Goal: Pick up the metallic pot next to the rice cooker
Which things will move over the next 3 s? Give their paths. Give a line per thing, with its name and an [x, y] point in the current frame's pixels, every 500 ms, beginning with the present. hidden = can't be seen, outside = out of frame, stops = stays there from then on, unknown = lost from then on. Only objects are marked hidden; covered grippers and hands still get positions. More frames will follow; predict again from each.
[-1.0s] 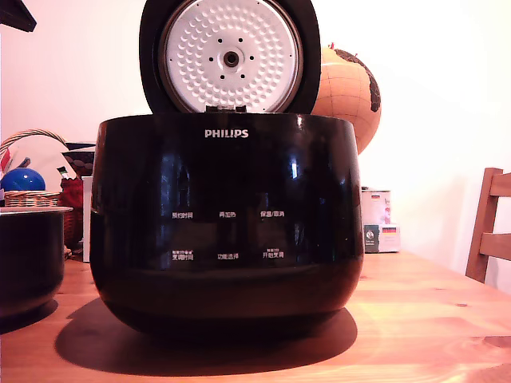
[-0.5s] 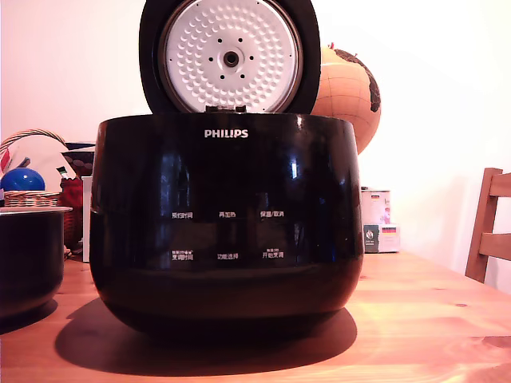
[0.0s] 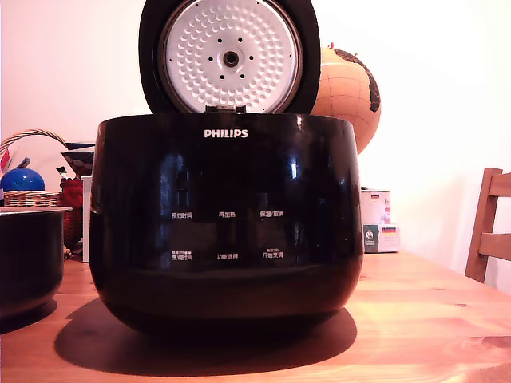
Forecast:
dark metallic pot: [29, 260] [29, 260] [29, 260] [29, 260] [25, 258] [15, 233] [9, 199]

